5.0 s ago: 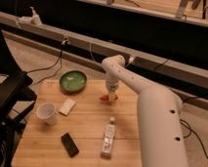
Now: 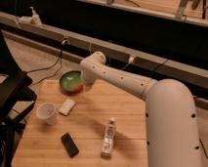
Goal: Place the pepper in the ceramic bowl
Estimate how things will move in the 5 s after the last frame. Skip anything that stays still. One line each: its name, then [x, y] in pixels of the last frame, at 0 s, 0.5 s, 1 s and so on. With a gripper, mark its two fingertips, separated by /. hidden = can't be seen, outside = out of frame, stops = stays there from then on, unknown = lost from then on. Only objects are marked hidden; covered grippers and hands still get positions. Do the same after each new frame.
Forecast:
red pepper: [81, 88] [81, 87] [80, 85] [79, 84] [79, 83] [78, 82] [77, 81] [77, 80] [76, 78] [75, 77] [75, 76]
robot's right gripper: [85, 91]/[84, 85] [83, 89]/[82, 84] [81, 88]/[80, 83] [77, 87]/[75, 82] [78, 82]/[77, 77] [79, 79]/[78, 75] [79, 79]/[78, 74] [80, 79]/[80, 74] [80, 80]/[79, 75] [80, 81]/[79, 73] [79, 83]/[78, 71]

